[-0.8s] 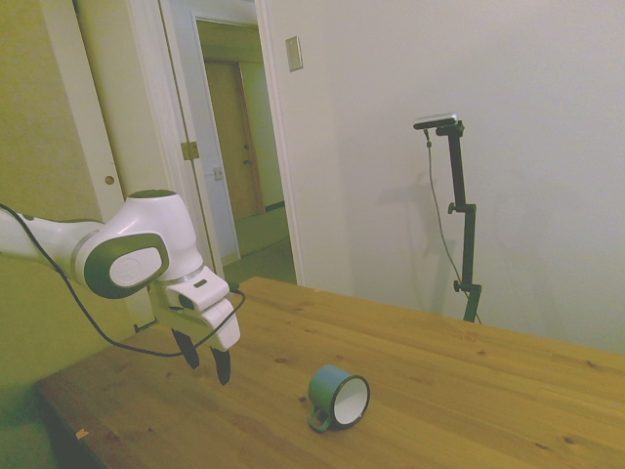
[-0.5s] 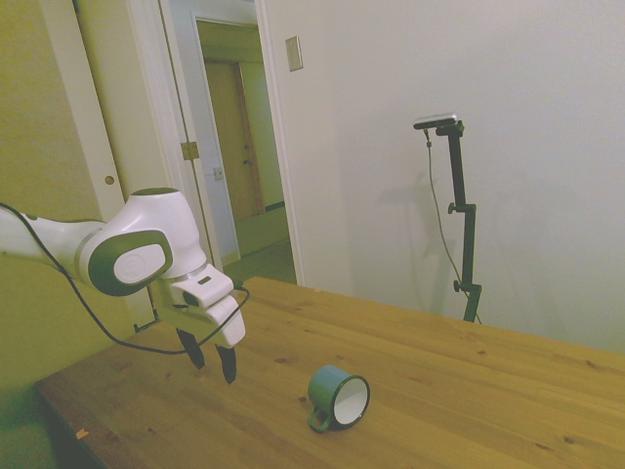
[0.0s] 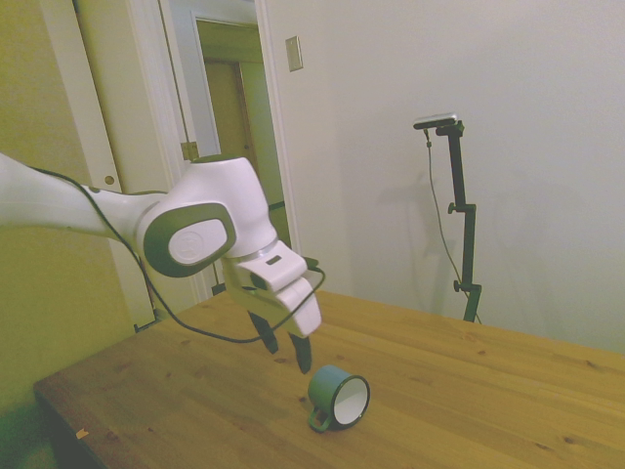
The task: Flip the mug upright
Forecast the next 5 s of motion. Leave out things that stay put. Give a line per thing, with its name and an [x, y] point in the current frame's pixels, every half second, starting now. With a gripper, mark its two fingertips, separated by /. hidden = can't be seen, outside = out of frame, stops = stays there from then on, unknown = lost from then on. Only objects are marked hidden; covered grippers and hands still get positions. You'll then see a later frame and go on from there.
gripper: [310, 370]/[281, 351] [355, 381]/[321, 359] [372, 393]/[339, 364] [363, 398]/[331, 367] [347, 398]/[317, 363] [341, 399]/[314, 363] [336, 396]/[311, 361] [334, 393]/[311, 362] [329, 386]/[315, 368] [338, 367]/[335, 364] [337, 356]/[337, 356]

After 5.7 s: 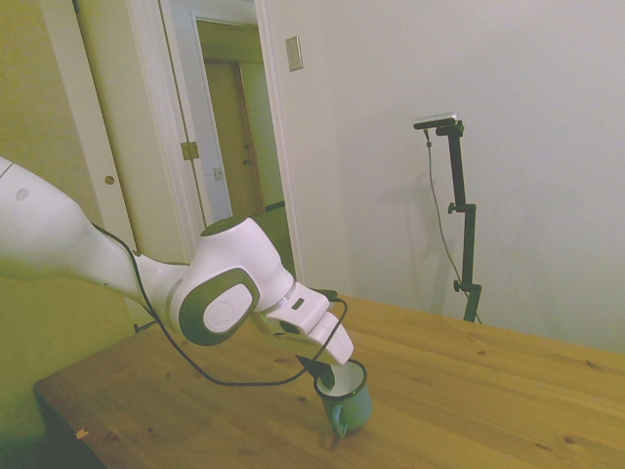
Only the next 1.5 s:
teal enamel mug: [344, 397] [344, 407] [343, 413] [342, 413]
gripper: [333, 384]/[333, 384] [332, 394]/[332, 394] [333, 394]/[329, 393] [317, 373]/[303, 367]

